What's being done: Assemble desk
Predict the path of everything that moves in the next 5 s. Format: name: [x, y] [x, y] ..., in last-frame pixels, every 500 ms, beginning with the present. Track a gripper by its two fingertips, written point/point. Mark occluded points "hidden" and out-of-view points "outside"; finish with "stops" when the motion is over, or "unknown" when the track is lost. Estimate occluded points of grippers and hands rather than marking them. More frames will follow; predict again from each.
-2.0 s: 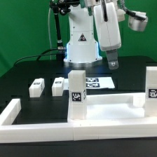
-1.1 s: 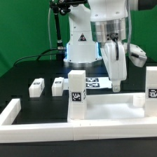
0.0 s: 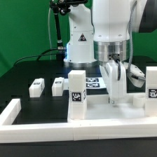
white desk top with two legs: [113, 107] [113, 107] [113, 106] [109, 104] [106, 101] [106, 99] [114, 99] [120, 97] [107, 95] [99, 94] [97, 93]
gripper: [111, 98]/[113, 104] [112, 101]/[112, 102] [112, 101]/[112, 102] [109, 99]/[110, 100] [88, 97]/[89, 98] [85, 97]/[87, 98] [87, 101]/[89, 101] [83, 101]/[85, 101] [76, 104]/[78, 104] [83, 104]/[84, 103] [90, 105]/[90, 104]

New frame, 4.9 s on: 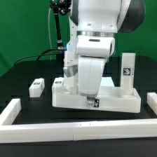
white desk top with two legs: [97, 93] [102, 95] [110, 98] [111, 100] [112, 100] [112, 100] [112, 101] [112, 102] stops
gripper: [90, 105]/[91, 104] [91, 107]/[92, 106] [110, 113]/[110, 112] [110, 116]/[110, 115] [110, 115]/[110, 114] [111, 116]/[110, 116] [113, 117]/[112, 117] [113, 120]/[110, 114] [112, 121]/[109, 114] [111, 98]/[110, 93] [76, 62]/[86, 62]

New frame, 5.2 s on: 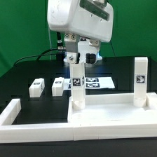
gripper: [75, 62]/[89, 62] [48, 53]/[72, 54] [4, 51]/[37, 51] [2, 52]/[35, 51] [14, 70]/[38, 67] [17, 71]/[39, 67] [29, 72]/[49, 68] [35, 76]/[53, 72] [37, 80]/[56, 76] [40, 84]/[57, 82] [41, 84]/[59, 82]

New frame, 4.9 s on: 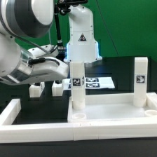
white tagged desk leg: [58, 87] [58, 87] [58, 87] [58, 87] [58, 87] [59, 87] [62, 87] [61, 79] [64, 58] [73, 40] [86, 34]
gripper: [40, 84]/[58, 82] [42, 84]/[60, 82] [46, 84]/[63, 83] [46, 85]/[63, 83] [49, 86]/[67, 85] [53, 86]/[64, 85] [54, 86]/[62, 85] [54, 84]/[62, 84] [51, 58]/[59, 56] [67, 28]/[76, 26] [86, 27]/[96, 24]

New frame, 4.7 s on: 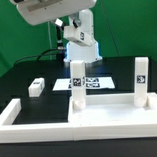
white tagged desk leg: [78, 36] [91, 33] [97, 35] [113, 36] [136, 47] [155, 54] [145, 62] [145, 74] [149, 79] [153, 84] [156, 86]
gripper: [67, 29]/[76, 27] [88, 19]/[98, 16] [90, 16]/[103, 15] [110, 13]/[124, 11] [134, 26]/[149, 25] [155, 32]/outside [137, 39]/[151, 38] [138, 51]/[152, 51] [144, 60]/outside [148, 62]/outside [151, 64]/outside

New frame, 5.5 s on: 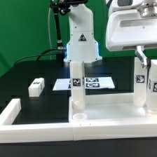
gripper: [151, 66]/outside [151, 66]/outside [150, 66]/outside [142, 67]/outside [141, 66]/outside [132, 57]/outside [139, 46]/outside [141, 62]/outside [144, 72]/outside [151, 72]/outside [149, 71]/outside

